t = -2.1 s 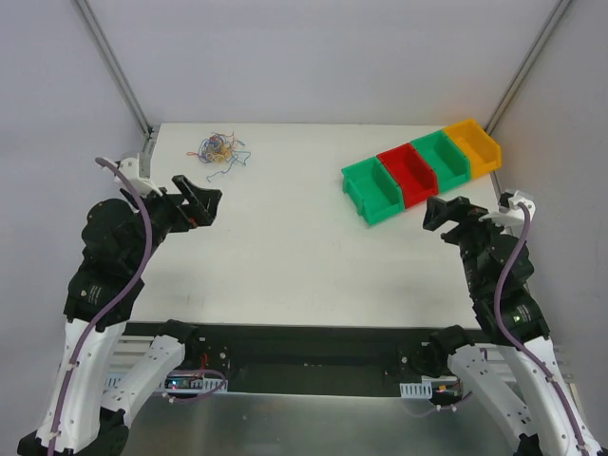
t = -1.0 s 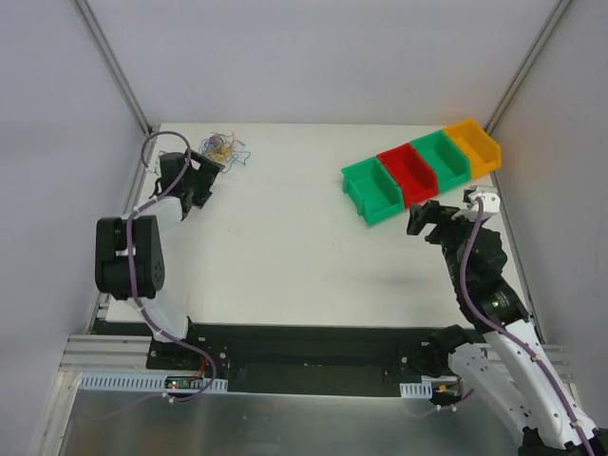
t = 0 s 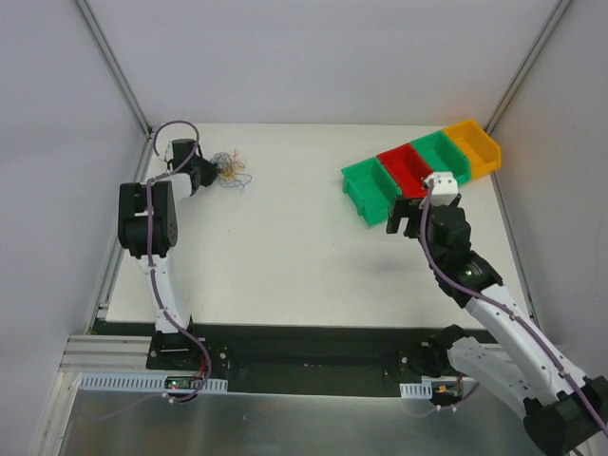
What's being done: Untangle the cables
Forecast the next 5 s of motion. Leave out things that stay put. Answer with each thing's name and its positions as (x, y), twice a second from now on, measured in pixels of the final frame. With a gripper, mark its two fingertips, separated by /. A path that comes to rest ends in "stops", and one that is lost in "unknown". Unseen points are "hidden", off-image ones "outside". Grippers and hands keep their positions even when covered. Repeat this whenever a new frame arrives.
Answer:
tangled cable bundle: (229, 168) (279, 231) (292, 264) (291, 263) (291, 262) (291, 261) (292, 262) stops
blue cable: (232, 174) (278, 240) (287, 275) (286, 274) (273, 255) (265, 239) (261, 228) (287, 231) (324, 237) (343, 209) (370, 179)
white cable: (228, 171) (272, 242) (279, 286) stops
yellow cable: (230, 168) (280, 233) (292, 269) (290, 269) (290, 268) (290, 269) (291, 271) (292, 272) stops
robot's left gripper: (221, 169)/(221, 168) (278, 235)/(283, 232) (262, 262)/(277, 257) (265, 273)/(265, 273) (252, 231)/(252, 231) (250, 180)/(251, 180) (243, 181)/(243, 181) (239, 191)/(245, 191) (267, 226)/(285, 222) (289, 246)/(305, 241) (288, 251)/(306, 255)
robot's right gripper: (390, 208)/(425, 206) (336, 225)/(366, 217) (298, 272)/(319, 264) (296, 277)/(319, 267) (301, 271)/(326, 263) (298, 260)/(322, 239) (274, 256)/(290, 238) (276, 231)/(276, 231) (308, 196)/(308, 196) (357, 178)/(357, 178) (395, 160)/(395, 160)

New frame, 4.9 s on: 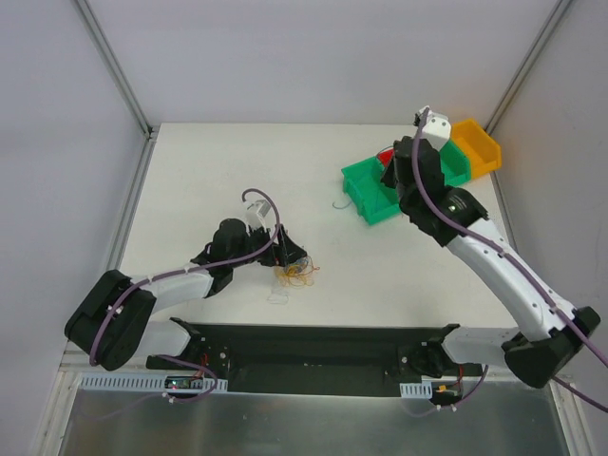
blue cable: (369, 180) (382, 171) (369, 173) (375, 173) (397, 169) (397, 155) (397, 148) (403, 152) (392, 143) (394, 161) hidden
robot's left gripper: (288, 250)/(306, 252) (281, 253)/(299, 259) (279, 251)/(297, 257) (279, 251)/(297, 258) (279, 251)/(297, 257) (279, 250)/(297, 257) (279, 250)/(298, 257) (279, 250)/(298, 257) (283, 253)/(303, 263) (268, 242)/(293, 245) (264, 246)/(290, 249)
robot's right gripper: (393, 161)/(393, 161) (401, 146)/(401, 146) (388, 147)/(388, 147) (392, 166)/(392, 166) (404, 168)/(404, 168) (408, 144)/(408, 144) (403, 141)/(403, 141) (415, 139)/(415, 139) (406, 134)/(406, 134) (401, 160)/(401, 160) (379, 161)/(379, 161)

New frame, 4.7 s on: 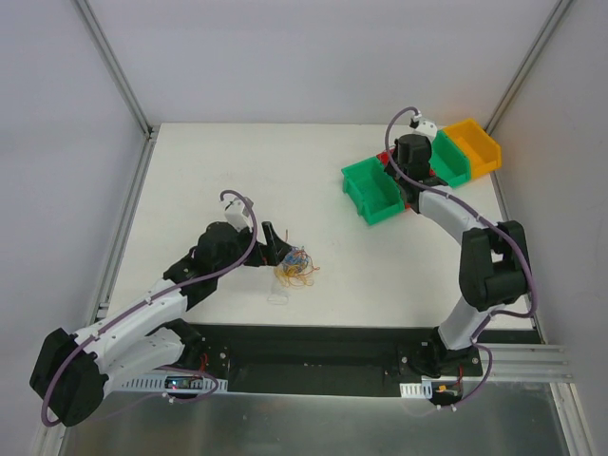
tangled cable bundle: (295, 265) (295, 265) (295, 265) (295, 265) (295, 265) (295, 265) (295, 264) (293, 262) (291, 258) (290, 254) (295, 254)
white cable: (278, 290) (278, 290) (278, 290) (278, 290) (278, 290) (278, 290) (278, 290) (283, 286) (266, 243) (253, 197) (289, 210)
yellow cable: (295, 274) (295, 274) (295, 274) (295, 274) (295, 274) (295, 274) (295, 274) (294, 272) (290, 266) (287, 261) (288, 261)
robot's left gripper: (264, 244)/(290, 247) (264, 248)/(291, 250) (265, 251)/(293, 251) (265, 251)/(292, 248) (266, 259)/(286, 254) (266, 262)/(277, 261) (272, 263)/(277, 263) (274, 260)/(274, 260) (255, 222)/(255, 222) (216, 172)/(216, 172) (282, 195)/(283, 195)
robot's right gripper: (393, 159)/(393, 159) (374, 166)/(374, 166) (373, 177)/(378, 180) (373, 169)/(394, 174) (363, 184)/(373, 186) (343, 186)/(360, 186) (295, 253)/(307, 249) (293, 263)/(305, 258) (294, 255)/(306, 252) (294, 254)/(315, 248) (320, 246)/(344, 228)

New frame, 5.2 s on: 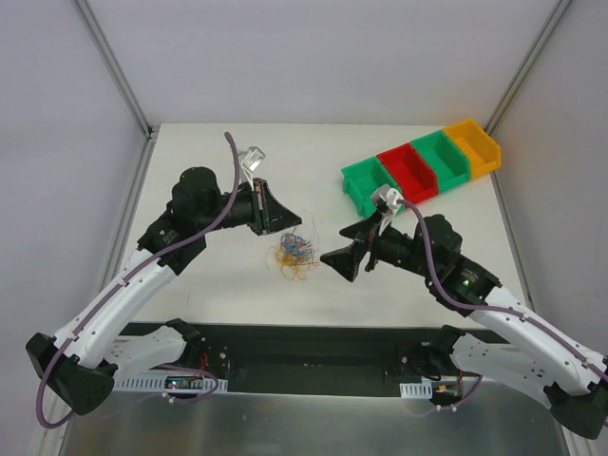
white cable: (309, 231) (330, 254) (328, 250) (334, 246) (356, 226) (388, 191) (403, 175) (412, 172) (398, 172) (390, 169) (397, 177)
robot's left gripper: (302, 218)/(302, 219) (315, 234)/(316, 234) (320, 236)/(320, 236) (324, 233)/(324, 234) (318, 221)/(324, 233) (264, 237)/(290, 245) (251, 256)/(275, 262) (255, 256)/(278, 262) stops
robot's right gripper: (321, 256)/(340, 232) (318, 259)/(333, 236) (320, 256)/(327, 247) (328, 246)/(330, 245) (338, 234)/(338, 234) (403, 189)/(403, 189) (416, 145)/(416, 145) (421, 150)/(421, 150) (401, 174)/(401, 174) (388, 173)/(388, 173) (391, 169)/(403, 171)

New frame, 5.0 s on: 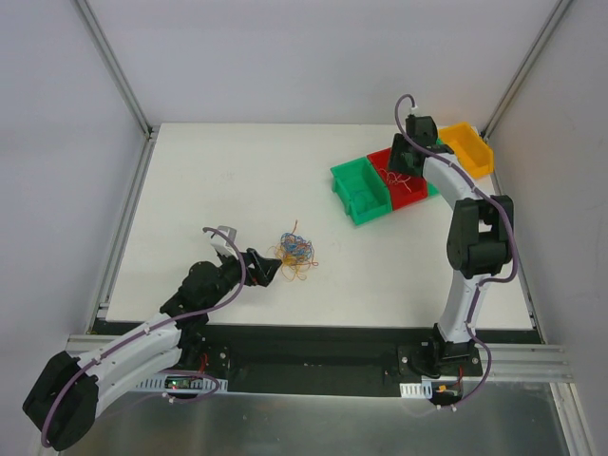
tangled cable bundle: (295, 254) (295, 254) (295, 254) (294, 253) (293, 253) (292, 253) (289, 252) (279, 250) stops
yellow cable: (288, 261) (288, 261) (288, 261) (288, 261) (288, 261) (287, 260) (282, 255) (265, 222) (257, 173) stops
robot's left gripper: (257, 253)/(280, 259) (265, 249)/(283, 251) (256, 257)/(274, 254) (266, 268)/(277, 263) (266, 259)/(277, 255) (264, 259)/(273, 256) (267, 246)/(267, 246) (243, 200)/(243, 201) (236, 137)/(237, 137) (246, 130)/(246, 131) (246, 133)/(247, 133)
robot's right gripper: (390, 168)/(404, 171) (369, 179)/(388, 180) (304, 241)/(317, 236) (289, 248)/(302, 245) (287, 248)/(300, 245) (286, 247)/(299, 245) (284, 248)/(296, 245) (287, 248)/(302, 244) (296, 243)/(314, 238) (305, 241)/(326, 227) (272, 235)/(292, 221)

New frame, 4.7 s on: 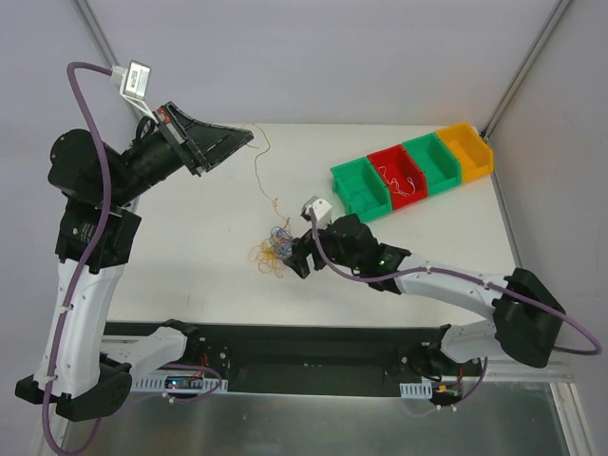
tangled cable bundle: (278, 250) (279, 250) (284, 253) (290, 257) (295, 257) stops
yellow cable: (263, 171) (259, 177) (304, 197) (361, 221) (380, 242) (362, 262) (388, 262) (421, 274) (416, 278) (402, 274) (399, 265)
robot's left gripper: (251, 131)/(251, 131) (244, 143)/(244, 144) (240, 175)/(241, 175) (313, 219)/(314, 219) (346, 263)/(353, 264) (302, 235)/(328, 244) (287, 239)/(313, 250) stops
robot's right gripper: (284, 260)/(304, 241) (277, 215)/(277, 215) (301, 143)/(301, 143) (370, 206)/(370, 206) (403, 254)/(403, 254) (389, 269)/(389, 269) (404, 257)/(404, 257) (422, 256)/(423, 255) (382, 263)/(406, 259) (402, 262)/(434, 274) (399, 253)/(427, 265)

